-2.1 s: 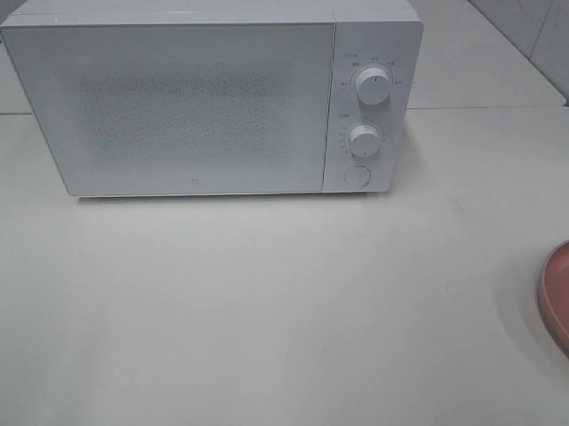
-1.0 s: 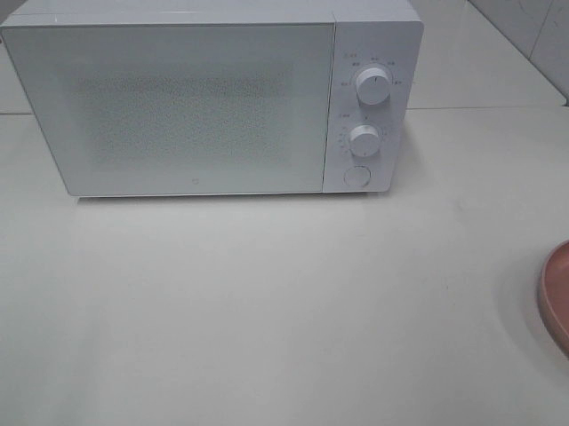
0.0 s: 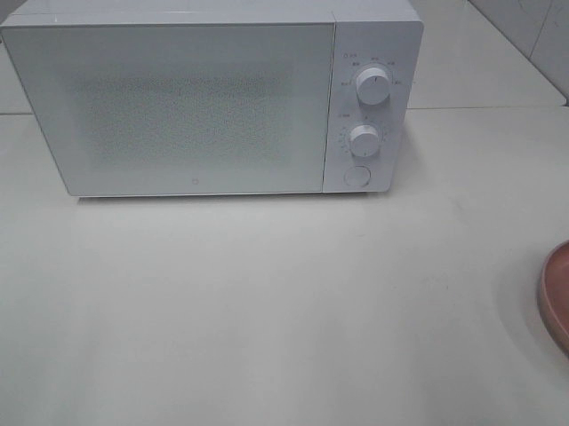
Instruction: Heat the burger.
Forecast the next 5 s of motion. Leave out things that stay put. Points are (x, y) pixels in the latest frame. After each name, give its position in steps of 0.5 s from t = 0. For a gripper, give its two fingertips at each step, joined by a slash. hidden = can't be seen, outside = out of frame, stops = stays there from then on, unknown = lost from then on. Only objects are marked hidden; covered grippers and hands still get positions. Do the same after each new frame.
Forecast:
black robot gripper: outside outside (525, 99)/(535, 98) (494, 120)/(504, 119) (450, 151)/(458, 151) (430, 168)/(439, 168) (419, 182)/(427, 183) (433, 190)/(438, 196) (419, 214)/(421, 222) (390, 221)/(392, 229) (368, 206)/(370, 214)

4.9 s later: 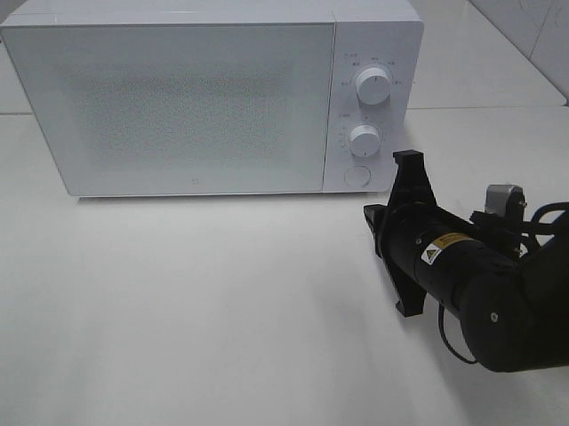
white microwave door: (180, 112) (180, 112) (180, 112) (180, 112) (180, 112) (180, 112) (178, 119) (156, 154) (103, 190) (71, 209) (68, 211)
black robot gripper: (369, 209)/(371, 217) (365, 194)/(367, 202) (361, 180)/(363, 188) (355, 178)/(357, 185) (353, 173)/(355, 180) (352, 172)/(354, 179) (350, 171)/(352, 179) (351, 172)/(353, 179) (357, 172)/(359, 179) (365, 176)/(366, 183) (361, 196)/(365, 202)

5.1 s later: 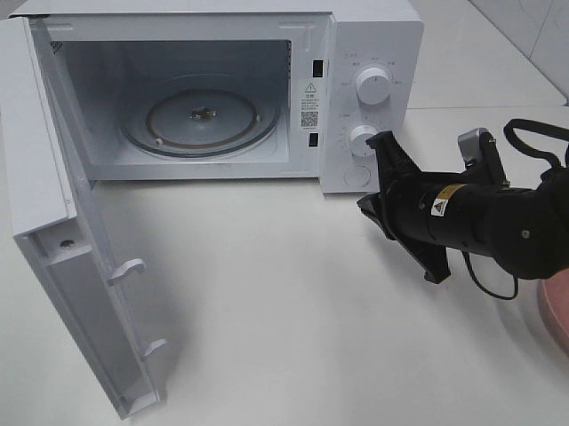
black robot gripper: (360, 201)/(365, 207) (388, 247)/(393, 251) (442, 291)/(449, 294) (496, 335)/(505, 337) (505, 326)/(542, 316) (510, 322)/(565, 304) (509, 323)/(567, 304) (509, 324)/(567, 304) (506, 334)/(567, 307) (529, 331)/(566, 312) (551, 328)/(565, 318)

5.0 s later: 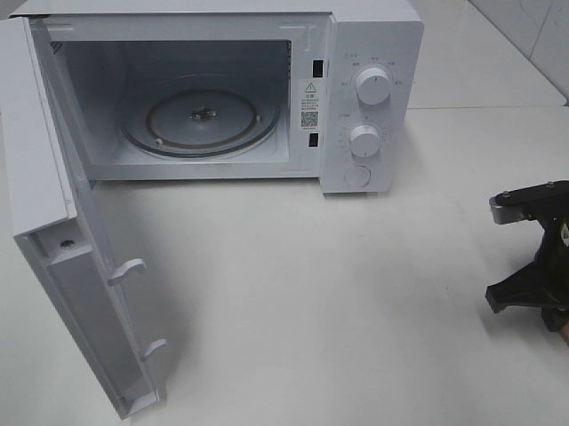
pink plate: (567, 302) hidden hidden hidden hidden hidden hidden (567, 264) (542, 257) (477, 247) (427, 247)
burger: hidden hidden hidden hidden hidden hidden hidden (567, 229) (544, 216) (470, 195) (406, 199)
black robot gripper: (551, 328)/(565, 318) (558, 331)/(567, 321) (566, 323)/(567, 314) (567, 323)/(567, 314) (567, 326)/(567, 317) (567, 328)/(567, 319) (567, 331)/(567, 319) (567, 333)/(567, 318) (549, 326)/(551, 311) (498, 316)/(500, 301) (459, 319)/(461, 304)

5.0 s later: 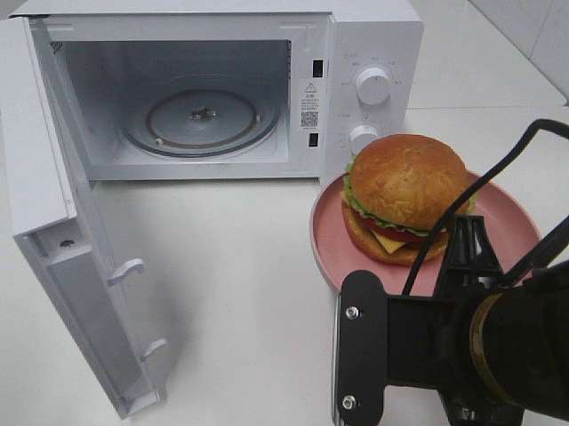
pink plate: (427, 247) (380, 250) (363, 235) (358, 230) (353, 225) (344, 218) (322, 207) (296, 196) (271, 184) (253, 176) (237, 169)
burger: (406, 199) (352, 207) (334, 194) (327, 193) (324, 189) (317, 180) (299, 171) (277, 161) (256, 151) (240, 145) (225, 140)
black robot gripper: (459, 319)/(461, 304) (430, 318)/(432, 303) (424, 292)/(426, 277) (428, 278)/(430, 263) (430, 266)/(432, 250) (424, 253)/(426, 238) (397, 239)/(399, 224) (365, 225)/(367, 211) (333, 211)/(335, 197) (311, 202)/(312, 189) (291, 195)/(293, 182)

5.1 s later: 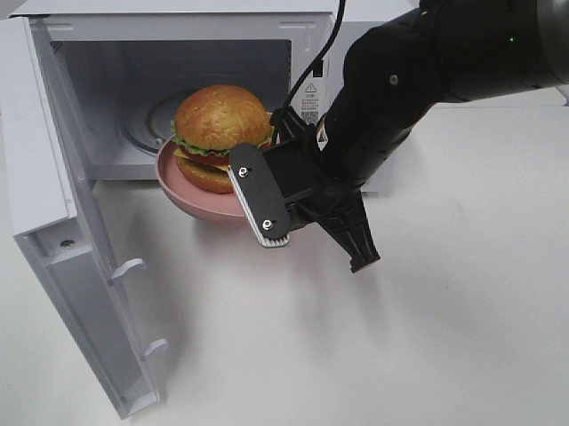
pink plate: (234, 168) (212, 150) (199, 138) (198, 131) (204, 125) (204, 123) (196, 122) stops
burger: (222, 138) (203, 118) (190, 105) (189, 98) (190, 92) (186, 89) (179, 88) (181, 92) stops
black robot gripper: (287, 193)/(289, 181) (262, 175)/(264, 163) (245, 164)/(246, 152) (235, 159)/(237, 148) (232, 154)/(234, 143) (227, 151)/(229, 140) (219, 150)/(220, 139) (213, 151)/(213, 135) (215, 160)/(214, 127) (217, 170)/(214, 119) (220, 178)/(216, 116)

